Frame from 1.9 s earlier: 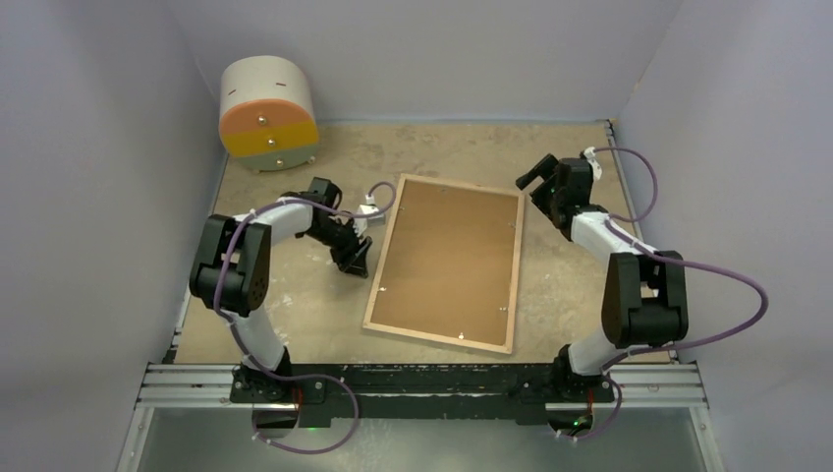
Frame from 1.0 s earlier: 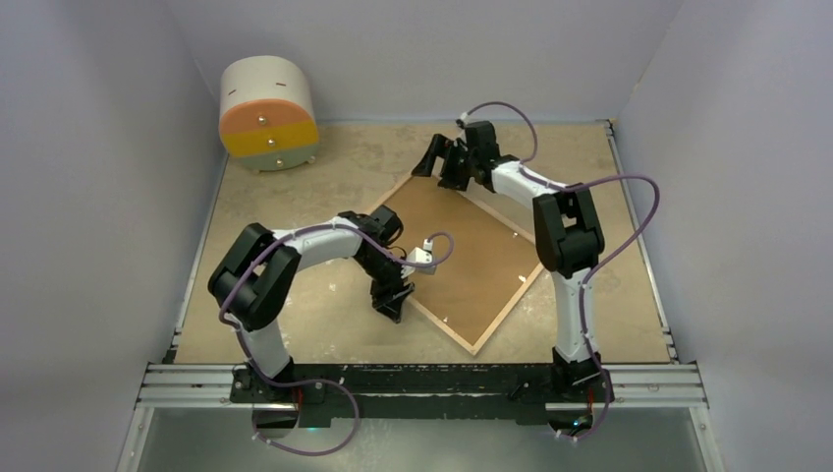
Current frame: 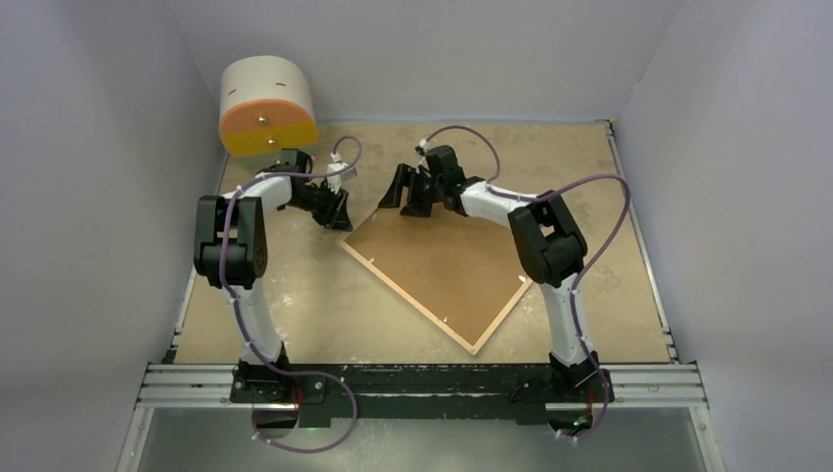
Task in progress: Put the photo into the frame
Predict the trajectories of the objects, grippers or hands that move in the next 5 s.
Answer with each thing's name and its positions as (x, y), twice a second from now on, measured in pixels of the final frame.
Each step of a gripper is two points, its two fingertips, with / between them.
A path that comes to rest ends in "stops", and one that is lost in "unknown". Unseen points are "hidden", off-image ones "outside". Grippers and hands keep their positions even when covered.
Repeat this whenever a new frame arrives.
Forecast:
robot's left gripper: (347, 223)/(352, 228) (349, 224)/(353, 228) (349, 224)/(353, 229) (349, 225)/(354, 230) (349, 226)/(353, 230) (349, 226)/(354, 231) (349, 228)/(353, 232) (349, 232)/(352, 236) (336, 257)/(338, 260) (336, 248)/(339, 252) (344, 245)/(346, 248)
robot's right gripper: (381, 205)/(401, 211) (365, 208)/(383, 214) (358, 211)/(375, 217) (357, 209)/(374, 217) (364, 210)/(379, 219) (364, 209)/(380, 218) (357, 208)/(371, 218) (359, 208)/(373, 219) (439, 187)/(458, 203) (401, 217)/(418, 227) (366, 225)/(380, 234)

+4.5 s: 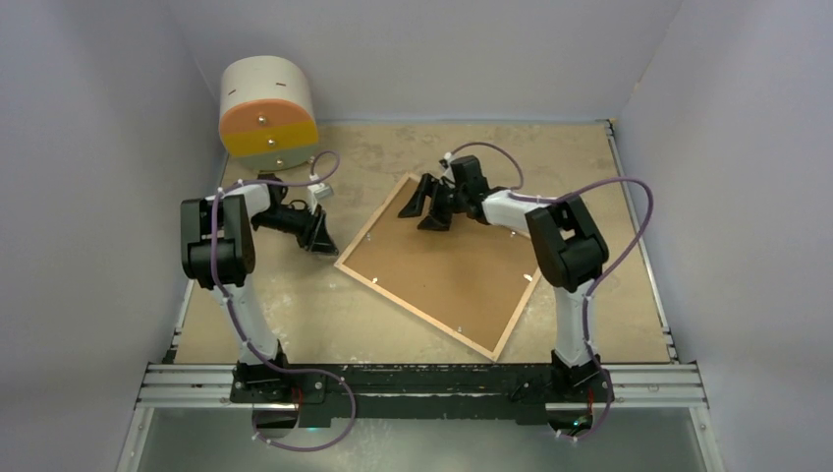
robot's left gripper: (336, 248)/(339, 251) (344, 245)/(346, 248) (345, 245)/(347, 248) (347, 246)/(349, 249) (326, 236)/(333, 245) (313, 241)/(325, 257) (308, 240)/(323, 260) (308, 240)/(323, 263) (315, 248)/(326, 282) (325, 236)/(323, 274) (351, 237)/(342, 259)
robot's right gripper: (399, 217)/(417, 227) (366, 226)/(380, 234) (356, 230)/(369, 237) (354, 232)/(370, 238) (386, 277)/(405, 265) (399, 313)/(410, 300) (404, 315)/(413, 304) (409, 315)/(413, 309) (408, 315)/(411, 310) (391, 293)/(394, 290) (383, 278)/(386, 275)

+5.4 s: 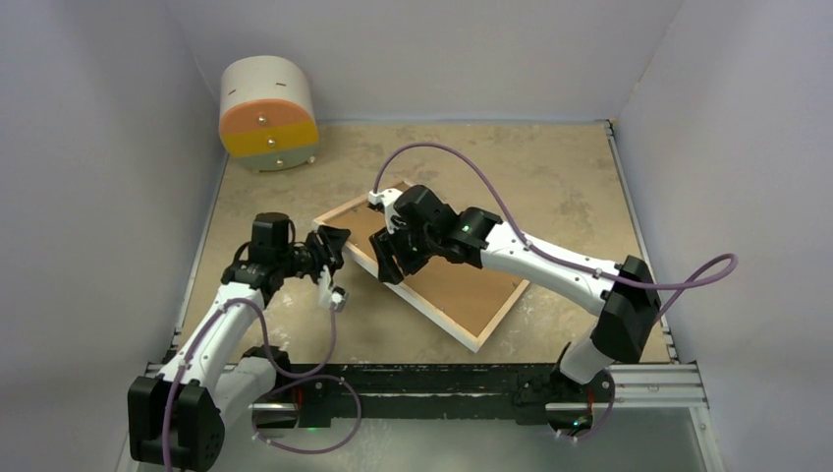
picture frame with photo: (432, 252) (435, 249) (436, 246) (433, 238) (401, 213) (436, 189) (433, 222) (428, 234) stops
robot's left gripper: (350, 232)/(345, 243) (350, 225)/(347, 234) (348, 224)/(345, 234) (347, 193)/(341, 228) (298, 140)/(318, 182) (313, 174)/(330, 213) (315, 198)/(329, 235) (313, 213)/(328, 249) (308, 207)/(327, 241) (291, 213)/(324, 228) (282, 216)/(318, 224)
robot's right gripper: (381, 276)/(397, 263) (387, 286)/(413, 254) (408, 287)/(421, 267) (412, 263)/(419, 254) (393, 186)/(402, 181) (464, 160)/(471, 162) (474, 230)/(480, 235) (467, 249)/(480, 258) (478, 237)/(504, 249) (528, 216)/(560, 232) (552, 231)/(585, 248)

